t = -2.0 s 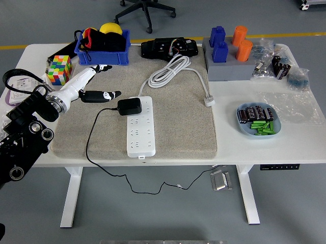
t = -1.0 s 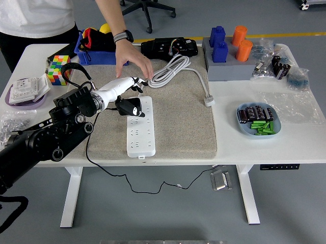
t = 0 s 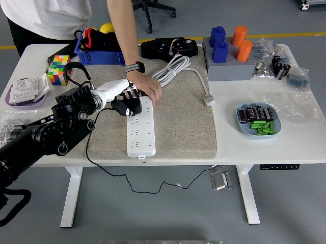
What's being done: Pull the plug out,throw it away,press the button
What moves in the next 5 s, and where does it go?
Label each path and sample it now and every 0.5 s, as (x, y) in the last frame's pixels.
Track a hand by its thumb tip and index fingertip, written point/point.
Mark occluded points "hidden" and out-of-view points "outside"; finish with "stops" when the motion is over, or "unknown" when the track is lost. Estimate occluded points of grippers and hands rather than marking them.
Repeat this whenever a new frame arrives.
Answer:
black power adapter plug: (129, 107) (130, 106) (127, 92) (101, 105) (101, 107) (96, 108) (96, 108) (96, 108) (96, 108) hidden hidden
white and black robot hand: (134, 114)/(139, 97) (135, 114)/(139, 97) (132, 101)/(136, 83) (106, 112)/(108, 96) (107, 114)/(109, 98) (110, 113)/(105, 80) (135, 94)/(126, 60) (146, 95)/(145, 70) (140, 101)/(145, 96) (136, 103)/(143, 103) (134, 103)/(142, 102)
human hand with wristwatch: (130, 97)/(154, 106) (130, 97)/(154, 106) (131, 97)/(155, 106) (137, 95)/(154, 102) (137, 96)/(154, 102) (137, 96)/(154, 102) (137, 95)/(154, 101) (137, 95)/(154, 101) stops

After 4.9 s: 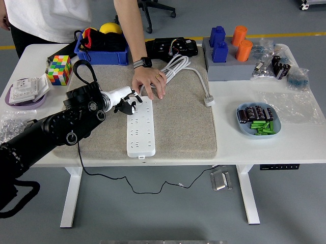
white and black robot hand: (134, 103)/(142, 102) (133, 104)/(141, 103) (133, 99)/(141, 98) (97, 63)/(104, 56) (76, 61)/(57, 38) (62, 58)/(40, 36) (56, 57)/(35, 38) (53, 57)/(30, 38) stops
human hand with wristwatch: (137, 95)/(152, 99) (137, 95)/(153, 99) (137, 95)/(153, 99) (137, 83)/(155, 86) outside outside outside outside outside outside outside

